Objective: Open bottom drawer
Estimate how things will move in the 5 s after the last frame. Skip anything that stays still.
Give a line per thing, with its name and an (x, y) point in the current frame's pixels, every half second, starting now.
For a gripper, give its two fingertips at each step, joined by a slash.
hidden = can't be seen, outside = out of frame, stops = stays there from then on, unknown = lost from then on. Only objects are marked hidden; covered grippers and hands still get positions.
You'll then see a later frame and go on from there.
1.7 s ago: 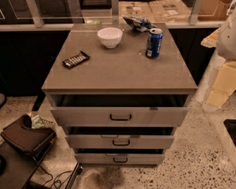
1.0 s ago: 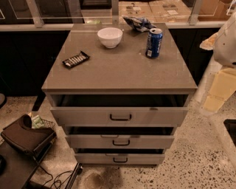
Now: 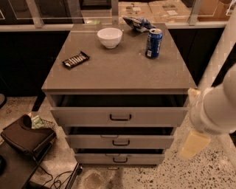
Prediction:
robot gripper with yellow fingers: (189, 91)/(183, 157) (179, 114)/(172, 181) (174, 125)/(166, 188) (172, 130)/(164, 188) (171, 141)/(164, 188) (170, 153)/(165, 188) (170, 157)/(166, 188) (170, 157)/(166, 188) (159, 156)/(160, 188) (145, 155)/(149, 188) (135, 152)/(137, 188)

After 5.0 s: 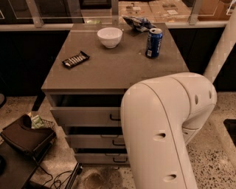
robot gripper with yellow fingers: (135, 152)/(137, 188) (130, 151)/(131, 186) (125, 150)/(125, 184) (121, 149)/(121, 183) (122, 151)/(121, 184) (123, 152)/(123, 186) (126, 154)/(126, 188) (126, 154)/(127, 188) (124, 154)/(126, 188) (123, 154)/(125, 188) (120, 154)/(120, 185)

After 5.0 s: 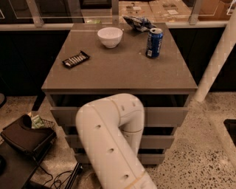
robot gripper with yellow fingers: (120, 154)/(120, 185) (119, 154)/(119, 183) (118, 154)/(118, 181) (117, 154)/(117, 180) (117, 154)/(117, 179) (117, 155)/(117, 177) (117, 156)/(117, 174) (118, 158)/(118, 170) (119, 159)/(119, 165) stops

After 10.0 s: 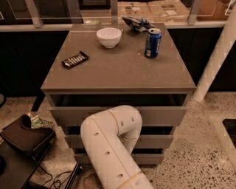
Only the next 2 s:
robot gripper with yellow fingers: (119, 160)/(119, 164) (120, 162)/(120, 165) (120, 165)/(120, 168) (119, 168)/(119, 172) (118, 172)/(118, 175)

